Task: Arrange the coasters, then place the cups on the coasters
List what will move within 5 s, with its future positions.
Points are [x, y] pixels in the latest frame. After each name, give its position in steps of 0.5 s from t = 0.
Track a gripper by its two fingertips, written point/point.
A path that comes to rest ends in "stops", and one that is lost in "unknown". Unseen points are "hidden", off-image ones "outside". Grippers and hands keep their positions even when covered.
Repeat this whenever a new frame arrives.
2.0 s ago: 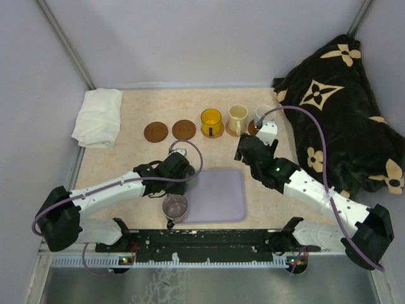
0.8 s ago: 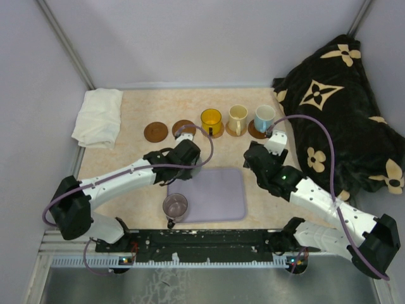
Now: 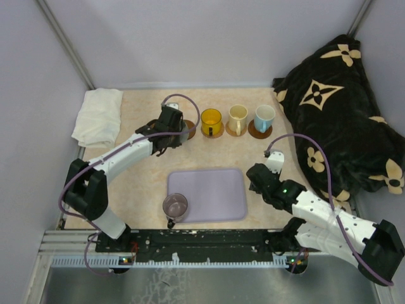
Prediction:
grey-green mug: [179, 132] [182, 127] [184, 125] stops
robot's left gripper: [173, 140]/[176, 140] [176, 136]/[180, 136] [179, 133]/[182, 133] [181, 132]/[184, 132] [180, 132]/[184, 132] [180, 133]/[184, 133] [179, 130]/[186, 129] [177, 130]/[186, 129] [175, 126]/[184, 125] [162, 144]/[178, 142] [156, 180]/[173, 179]
robot's right gripper: [254, 180]/[264, 182] [250, 184]/[260, 185] [250, 185]/[259, 186] [249, 185]/[259, 186] [249, 186]/[258, 187] [248, 187]/[258, 188] [248, 186]/[257, 187] [248, 186]/[257, 187] [248, 186]/[257, 187] [247, 185]/[259, 186] [240, 166]/[251, 168]

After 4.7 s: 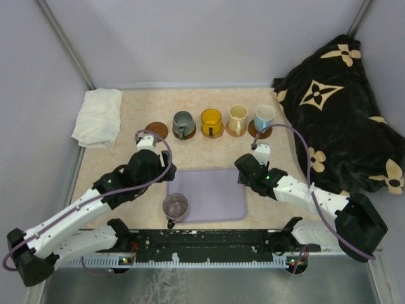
purple mug: [175, 208] [175, 208] [175, 208] [175, 208] [175, 208] [175, 207] [174, 204] [176, 200] [176, 191] [165, 184] [160, 175]
robot's left gripper: [158, 168]/[175, 167] [157, 190]/[173, 190] [159, 207]/[175, 207] [162, 223]/[180, 228] [161, 220]/[177, 223] [167, 220]/[177, 222] [172, 220]/[175, 221] [173, 218]/[177, 218] [173, 209]/[177, 209] [163, 201]/[167, 201] [157, 189]/[160, 189]
robot's right gripper: [243, 175]/[254, 177] [233, 158]/[243, 159] [230, 157]/[240, 158] [229, 158]/[239, 159] [228, 158]/[237, 158] [228, 158]/[237, 158] [228, 159]/[238, 159] [227, 159]/[236, 160] [224, 162]/[233, 162] stops

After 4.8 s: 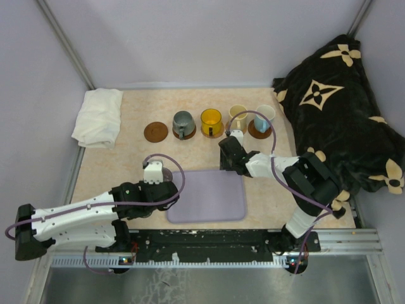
purple mug: [161, 180] [158, 166] [158, 157] [153, 149] [148, 140] [151, 127] stops
robot's left gripper: [158, 195]/[162, 195] [155, 180]/[159, 180] [157, 171]/[161, 171] [149, 162]/[152, 161] [146, 153]/[150, 152] [151, 135]/[154, 135] stops
robot's right gripper: [223, 164]/[231, 164] [223, 164]/[231, 164] [224, 167]/[232, 167] [226, 167]/[234, 167] [235, 157]/[246, 158] [250, 157]/[264, 160] [257, 160]/[281, 167] [261, 164]/[284, 171] stops

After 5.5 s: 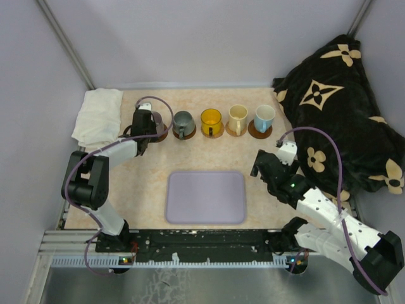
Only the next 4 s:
robot's left gripper: [151, 134]/[154, 134] [151, 134]/[154, 134] [150, 135]/[154, 134] [147, 135]/[157, 133] [142, 127]/[154, 125] [125, 129]/[146, 124] [111, 138]/[134, 131] [95, 153]/[119, 144] [93, 158]/[117, 148]
robot's right gripper: [259, 166]/[282, 172] [258, 165]/[281, 172] [257, 165]/[280, 172] [257, 166]/[280, 173] [259, 166]/[282, 173] [272, 162]/[295, 171] [296, 159]/[317, 175] stops

